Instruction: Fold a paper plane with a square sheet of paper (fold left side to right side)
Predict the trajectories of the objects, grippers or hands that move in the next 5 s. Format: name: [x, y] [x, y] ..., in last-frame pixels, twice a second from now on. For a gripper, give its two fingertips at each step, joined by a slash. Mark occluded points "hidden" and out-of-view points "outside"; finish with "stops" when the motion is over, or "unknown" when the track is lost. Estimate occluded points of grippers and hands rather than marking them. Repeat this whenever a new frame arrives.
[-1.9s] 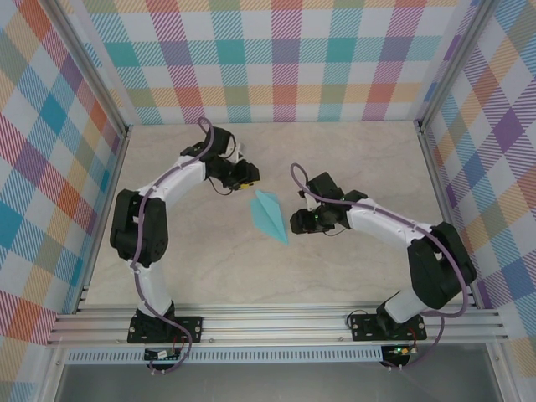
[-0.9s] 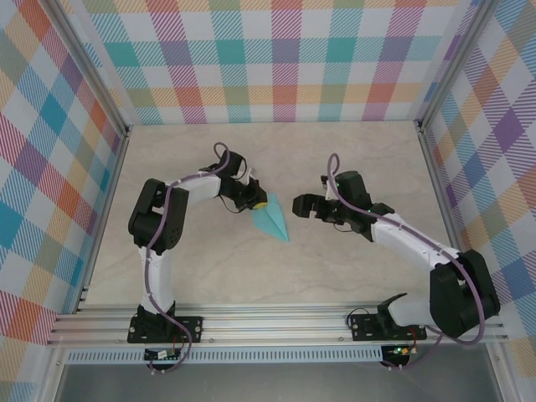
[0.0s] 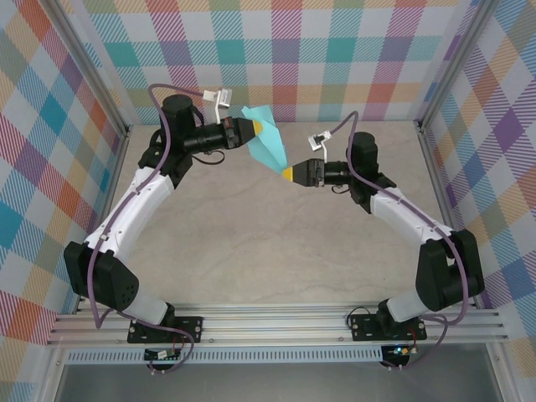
turquoise folded paper: [266, 141] [267, 145] [269, 151] [277, 163] [291, 188] [280, 203] [279, 204] [278, 203] [278, 202] [277, 201] [282, 208]
robot's left gripper: [262, 127]/[262, 127] [265, 134]/[265, 134] [262, 139]/[267, 138] [211, 159]/[233, 156] [172, 169]/[201, 159] [176, 170]/[205, 160] [216, 185]/[238, 175] [260, 199]/[275, 192] [273, 199]/[274, 198] [271, 193]/[271, 193] [276, 200]/[276, 200]
robot's right gripper: [283, 174]/[287, 173] [277, 172]/[278, 172] [280, 172]/[280, 172] [290, 184]/[290, 184] [309, 199]/[309, 199] [279, 225]/[288, 213] [297, 210]/[323, 200] [302, 196]/[324, 200] [307, 196]/[323, 202] [301, 196]/[307, 203] [293, 196]/[295, 200]

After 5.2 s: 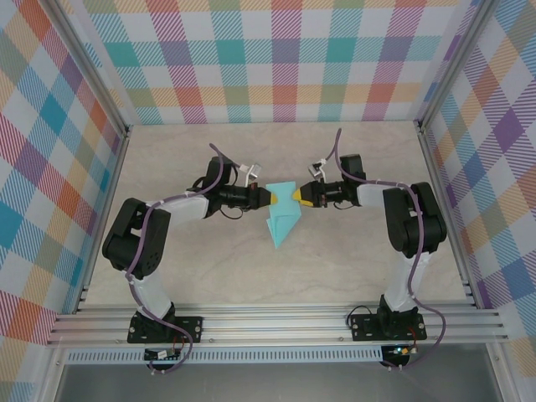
turquoise folded paper: [284, 210] [284, 215] [283, 211] [282, 212] [283, 217] [283, 219] [282, 220] [276, 218] [270, 215] stops
robot's left gripper: [277, 202]/[277, 202] [261, 202]/[271, 200] [258, 209]/[275, 214] [272, 226]/[291, 236] [274, 224]/[290, 236] [275, 227]/[286, 235] [277, 230]/[282, 233] [271, 229]/[276, 231] [272, 227]/[273, 227] stops
robot's right gripper: [292, 198]/[293, 199] [294, 202]/[294, 202] [296, 200]/[296, 200] [291, 198]/[291, 198] [292, 201]/[292, 201] [293, 206]/[293, 206] [292, 207]/[296, 210] [308, 205]/[313, 209] [299, 216]/[305, 220] [283, 214]/[290, 219] [272, 211]/[279, 215]

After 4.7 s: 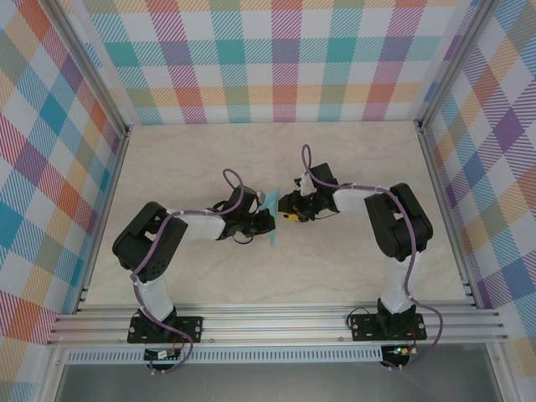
robot's left gripper: [274, 225]/[274, 225] [274, 225]/[274, 225] [273, 226]/[275, 225] [259, 210]/[265, 207] [260, 209]/[266, 206] [265, 210]/[266, 209] [263, 212]/[264, 212] [264, 211]/[265, 211] stops
robot's right gripper: [277, 212]/[284, 216] [271, 211]/[278, 215] [272, 212]/[278, 215] [272, 212]/[278, 215] [272, 212]/[278, 215] [272, 212]/[278, 215] [271, 212]/[278, 215] [276, 210]/[283, 214] [267, 222]/[271, 224] [267, 228]/[271, 230] [270, 225]/[276, 228]

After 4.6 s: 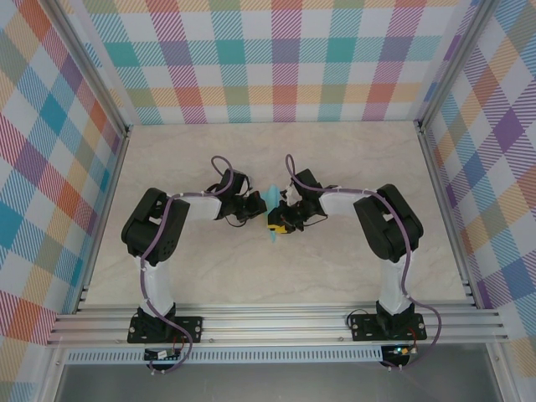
robot's right gripper: [267, 227]/[270, 229] [272, 222]/[280, 226] [278, 195]/[290, 202] [270, 180]/[285, 190] [263, 182]/[278, 192] [261, 184]/[277, 193] [261, 184]/[277, 194] [263, 182]/[279, 192] [284, 186]/[290, 190] [271, 223]/[272, 224] [268, 223]/[270, 224]

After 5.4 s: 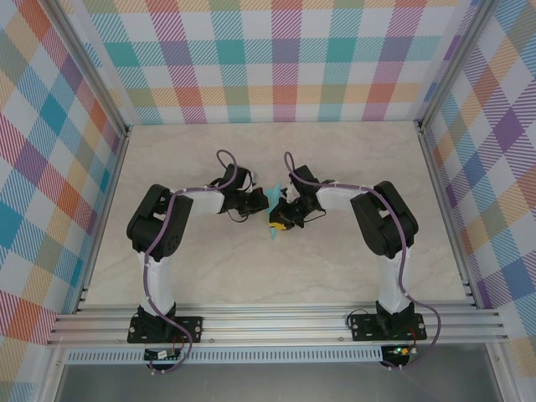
robot's left gripper: [267, 206]/[267, 206] [267, 206]/[267, 206] [267, 206]/[267, 206] [267, 206]/[267, 206] [267, 206]/[267, 206] [267, 206]/[267, 206] [268, 206]/[268, 206] [269, 206]/[269, 206] [267, 206]/[268, 205] [266, 208]/[269, 207] [280, 225]/[283, 224]
robot's right gripper: [269, 225]/[271, 227] [269, 228]/[271, 229] [270, 231]/[272, 232] [268, 235]/[270, 236] [269, 238]/[270, 239] [274, 241]/[276, 242] [273, 198]/[274, 198] [274, 203]/[275, 203] stops

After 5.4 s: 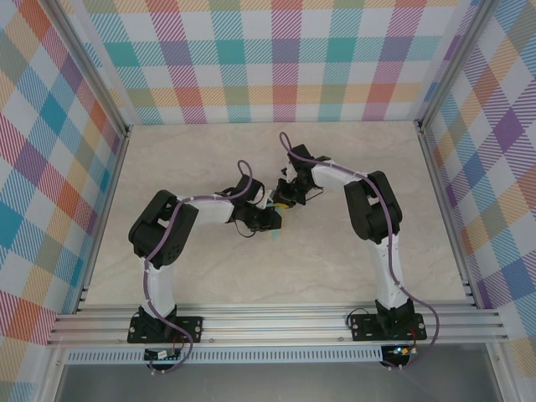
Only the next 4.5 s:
robot's left gripper: [280, 228]/[282, 228] [280, 229]/[281, 228] [280, 228]/[281, 228] [280, 228]/[280, 228] [280, 229]/[280, 229] [280, 245]/[282, 245] [273, 234]/[275, 234] stops
robot's right gripper: [275, 205]/[276, 205] [283, 186]/[284, 186] [288, 184]/[288, 184] [276, 205]/[277, 205] [274, 210]/[275, 210] [274, 211]/[274, 211] [274, 211]/[274, 211] [274, 211]/[274, 211] [275, 205]/[275, 205] [275, 203]/[275, 203]

